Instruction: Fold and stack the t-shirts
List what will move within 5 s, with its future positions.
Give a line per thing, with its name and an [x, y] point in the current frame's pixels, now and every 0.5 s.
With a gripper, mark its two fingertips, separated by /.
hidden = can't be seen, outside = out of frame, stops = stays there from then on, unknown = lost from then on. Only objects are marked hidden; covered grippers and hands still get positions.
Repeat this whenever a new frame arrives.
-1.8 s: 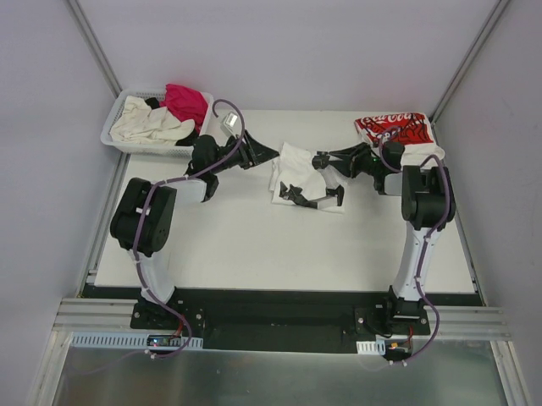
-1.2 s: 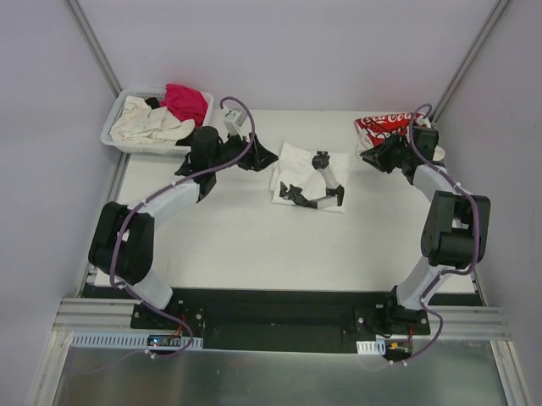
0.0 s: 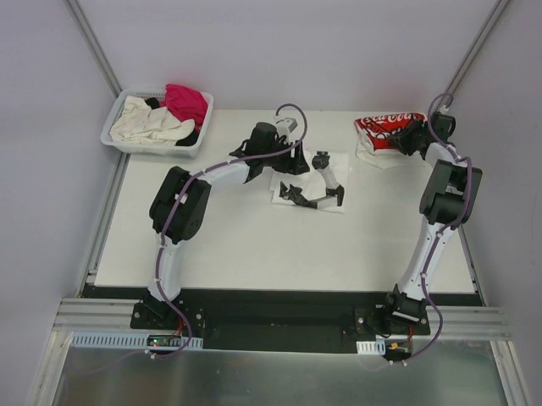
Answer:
white t-shirt with robot arm print: [309, 178] [310, 181] [306, 185] [303, 187] [303, 187] [303, 187] [303, 187] [303, 187] [303, 187] [303, 187] [277, 192]
red and white Coca-Cola t-shirt: [397, 140] [397, 140] [397, 140] [397, 140] [397, 141] [397, 141] [396, 141] [394, 137] [387, 149] [379, 169] [352, 184]
robot's left gripper: [297, 165]/[310, 168] [299, 185]/[309, 180] [283, 186]/[291, 178] [274, 152]/[283, 147] [278, 155]/[285, 152] [278, 154]/[285, 152] [279, 152]/[285, 150] [279, 152]/[285, 150] [276, 160]/[283, 157] [265, 155]/[273, 154] [255, 162]/[264, 161]
robot's right gripper: [389, 138]/[392, 142] [393, 147]/[395, 152] [395, 151]/[397, 157] [391, 146]/[393, 152] [393, 163]/[397, 175] [396, 160]/[399, 172] [391, 153]/[394, 162] [388, 149]/[389, 152] [384, 157]/[384, 157] [376, 185]/[376, 185] [344, 201]/[344, 201]

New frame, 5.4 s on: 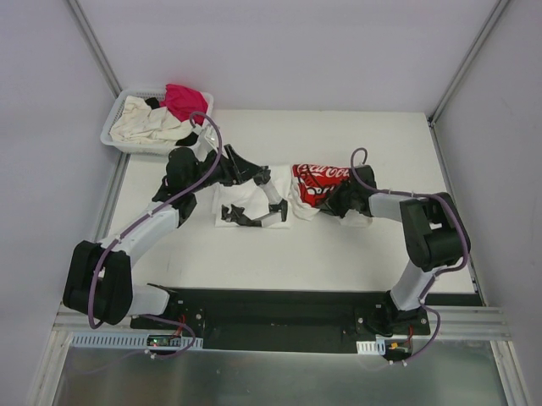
white t-shirt with robot arm print: [252, 196] [242, 202] [241, 203] [241, 203] [241, 202] [239, 199] stops
red and white Coca-Cola t-shirt: [329, 193] [321, 197] [322, 200] [323, 201] [323, 199] [319, 185] [317, 179] stops
robot's left gripper: [254, 168]/[262, 168] [252, 169]/[261, 169] [258, 174]/[266, 173] [262, 169]/[269, 168] [261, 172]/[269, 170] [259, 172]/[267, 170] [251, 188]/[260, 186] [253, 211]/[263, 208] [264, 210]/[271, 205] [269, 220]/[278, 217] [241, 185]/[254, 182]
robot's right gripper: [316, 208]/[316, 208] [311, 213]/[313, 215] [329, 212]/[332, 216] [326, 200]/[326, 200] [318, 199]/[318, 199] [313, 184]/[313, 184] [312, 177]/[314, 180] [324, 170]/[326, 172] [343, 176]/[344, 178] [352, 173]/[353, 175] [318, 200]/[324, 205]

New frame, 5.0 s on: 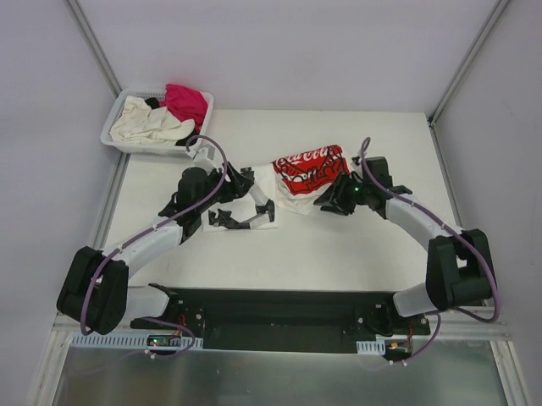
white t-shirt with robot arm print: [239, 198] [239, 198] [239, 198] [239, 198] [240, 201] [252, 219] [272, 246] [275, 250] stops
red and white Coca-Cola t-shirt: [317, 179] [317, 179] [317, 179] [317, 179] [317, 179] [321, 180] [327, 182] stops
robot's left gripper: [239, 184]/[253, 181] [222, 184]/[237, 180] [219, 198]/[233, 194] [220, 196]/[233, 192] [213, 198]/[226, 193] [205, 200]/[218, 194] [205, 200]/[218, 194] [218, 215]/[230, 210] [227, 249]/[237, 242] [230, 260]/[240, 253] [234, 259]/[245, 252]
robot's right gripper: [316, 203]/[322, 207] [285, 229]/[292, 232] [271, 214]/[279, 217] [264, 215]/[271, 217] [269, 218]/[269, 218] [284, 237]/[284, 237] [309, 264]/[309, 264] [314, 257]/[319, 258] [319, 240]/[332, 244] [311, 230]/[322, 234] [307, 228]/[318, 233]

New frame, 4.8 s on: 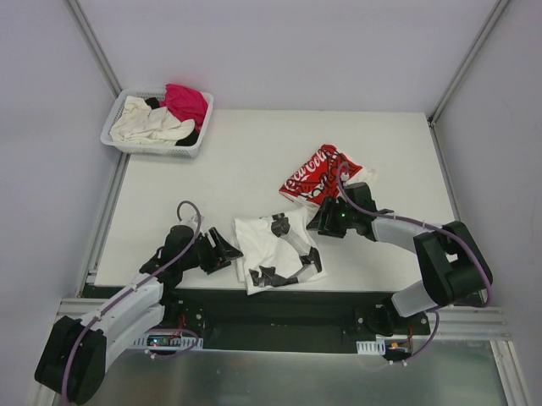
white t-shirt with robot arm print: [275, 250] [275, 250] [278, 249] [279, 248] [280, 247] [282, 246] [283, 244] [282, 243] [280, 238] [279, 208] [296, 183]
robot's left gripper: [231, 261]/[242, 253] [241, 256]/[252, 249] [251, 252]/[262, 245] [253, 251]/[263, 245] [253, 251]/[263, 245] [264, 247]/[265, 246] [266, 246]/[267, 245] [266, 244]/[267, 244] [264, 234]/[265, 234] [270, 200]/[271, 200] [285, 168]/[287, 168]
robot's right gripper: [307, 227]/[318, 232] [308, 231]/[319, 235] [307, 233]/[317, 237] [312, 244]/[323, 248] [300, 240]/[310, 244] [294, 239]/[304, 243] [299, 242]/[300, 243] [299, 242]/[299, 243] [298, 238]/[298, 238] [297, 216]/[297, 216] [310, 195]/[310, 195]

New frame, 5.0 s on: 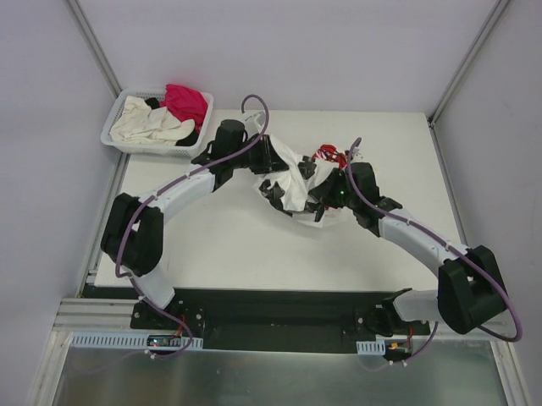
white t-shirt with robot arm print: [297, 182] [312, 162] [319, 161] [326, 164] [323, 171] [320, 172] stops
robot's left gripper: [286, 165]/[288, 165] [308, 142]/[310, 141] [314, 141]/[315, 141] [319, 147]/[320, 147] [319, 156]/[320, 156] [314, 160]/[315, 159] [303, 156]/[313, 150] [292, 169]/[303, 162] [286, 167]/[296, 160] [289, 162]/[299, 156] [288, 167]/[298, 161]
robot's right gripper: [312, 193]/[312, 193] [325, 176]/[325, 176] [336, 173]/[337, 173] [348, 172]/[348, 173] [344, 184]/[344, 184] [341, 184]/[345, 187] [354, 180]/[359, 184] [348, 194]/[360, 202] [342, 203]/[353, 211] [335, 199]/[343, 205] [335, 201]/[336, 201]

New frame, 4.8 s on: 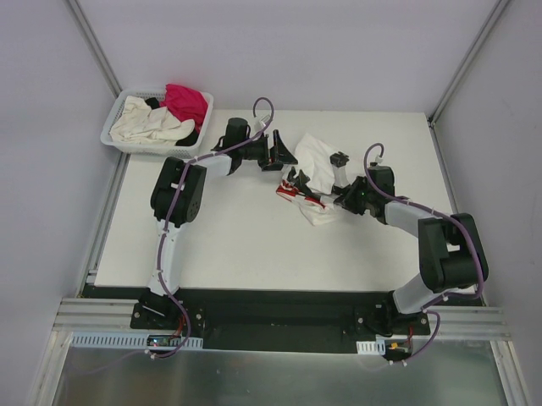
robot's left gripper: [288, 167]/[298, 161] [288, 167]/[298, 161] [287, 169]/[297, 163] [287, 170]/[297, 164] [287, 170]/[296, 165] [283, 146]/[293, 146] [282, 133]/[291, 133] [310, 176]/[319, 171] [307, 185]/[315, 180] [307, 183]/[315, 179] [301, 178]/[309, 173]
robot's right gripper: [336, 201]/[337, 202] [331, 195]/[332, 196] [325, 193]/[326, 194] [322, 191]/[322, 192] [319, 203]/[320, 204] [339, 185]/[344, 188] [326, 163]/[326, 163] [320, 170]/[320, 170] [334, 173]/[334, 173] [333, 160]/[333, 160] [312, 188]/[312, 188]

